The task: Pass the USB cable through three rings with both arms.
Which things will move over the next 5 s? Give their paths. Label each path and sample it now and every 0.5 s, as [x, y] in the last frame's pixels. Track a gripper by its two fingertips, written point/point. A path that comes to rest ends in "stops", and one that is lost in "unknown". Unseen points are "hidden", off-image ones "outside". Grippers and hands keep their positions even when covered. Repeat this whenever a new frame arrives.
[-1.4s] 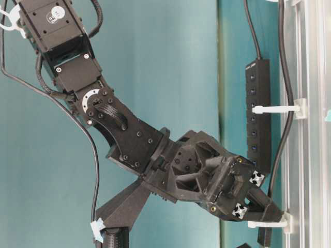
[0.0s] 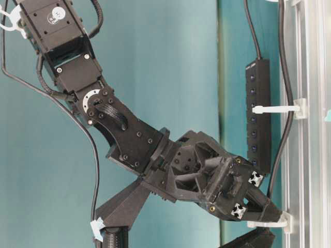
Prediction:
left gripper: [281, 216]/[276, 216] [301, 211]/[271, 202] [269, 177]/[250, 171] [233, 140]/[215, 135] [222, 122]/[204, 119] [212, 103]/[192, 103] [204, 89]/[183, 91] [204, 89]/[183, 91] [204, 89]/[183, 91] [202, 91]/[181, 93] [202, 91]/[181, 93]
right gripper: [272, 233]/[265, 229] [275, 241]/[267, 237] outside outside outside outside outside outside outside outside outside

